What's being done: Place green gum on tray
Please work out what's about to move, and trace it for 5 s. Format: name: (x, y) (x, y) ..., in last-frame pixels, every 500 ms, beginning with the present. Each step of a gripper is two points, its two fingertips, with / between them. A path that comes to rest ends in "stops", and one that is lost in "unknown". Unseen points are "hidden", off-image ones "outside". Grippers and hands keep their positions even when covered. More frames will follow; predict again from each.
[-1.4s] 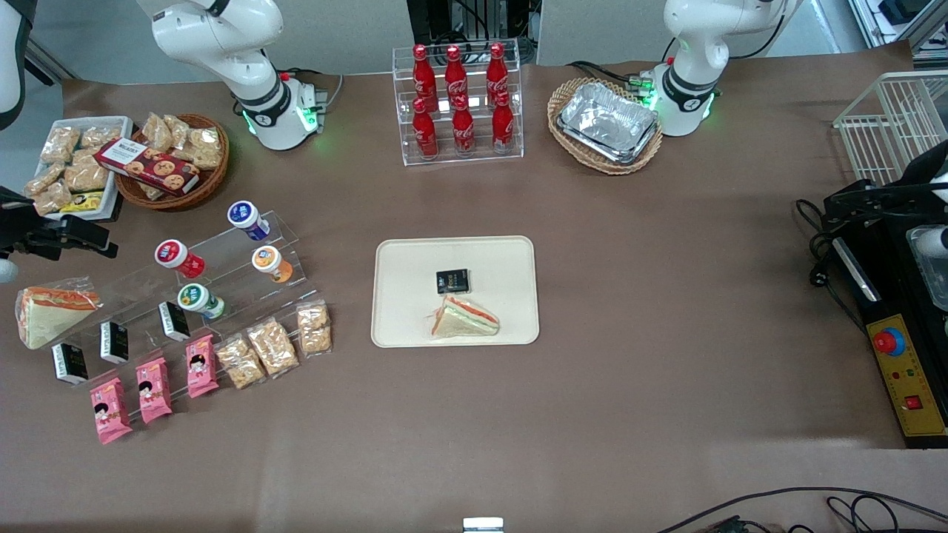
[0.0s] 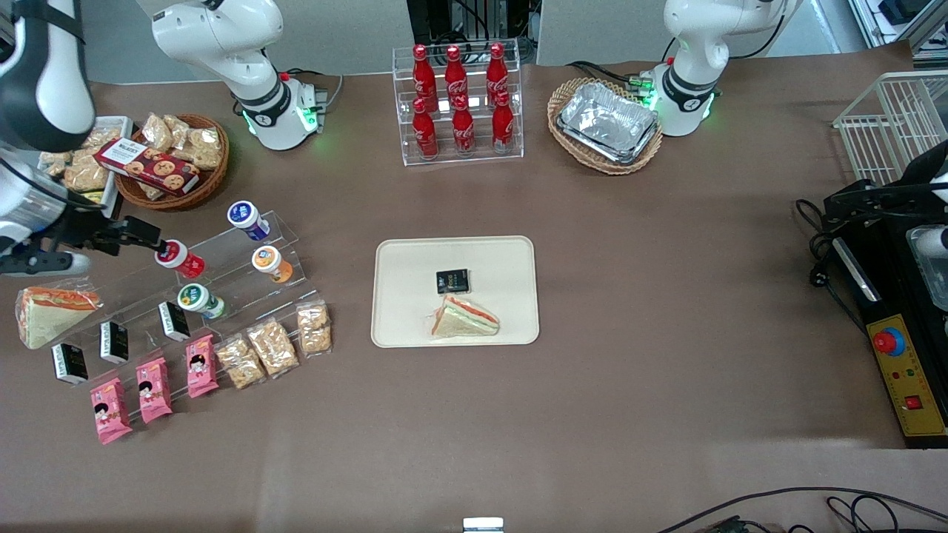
green-lidded gum bottle: (200, 301) (200, 301) (200, 301) (199, 302) (197, 305) (190, 305) (150, 279) (172, 258) (270, 256) (353, 256) (404, 259)
gripper: (120, 251)/(163, 249) (153, 271)/(194, 267) (171, 289)/(212, 283) (174, 298)/(215, 290) (185, 300)/(211, 295) (172, 302)/(198, 297) (128, 276)/(157, 269) (143, 249)/(173, 243) (249, 244)/(279, 243) (337, 246)/(365, 244) (393, 251)/(418, 250)

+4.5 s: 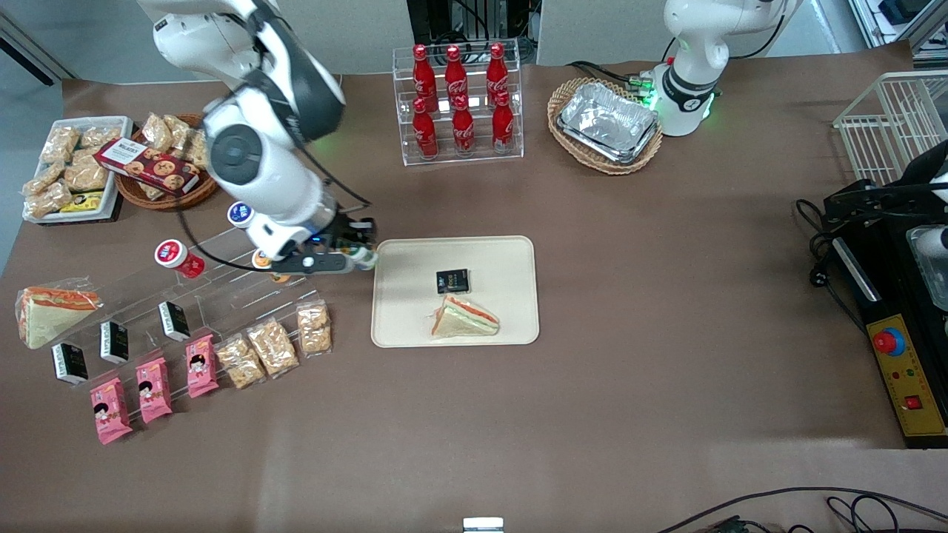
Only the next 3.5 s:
green-lidded gum bottle: (358, 256) (406, 259) stops
gripper: (342, 246)/(370, 245) (394, 252)/(419, 251) (392, 256)/(416, 255) (396, 260)/(419, 260) (389, 261)/(425, 262) (341, 279)/(380, 278) (234, 270)/(276, 268) (138, 251)/(182, 250)

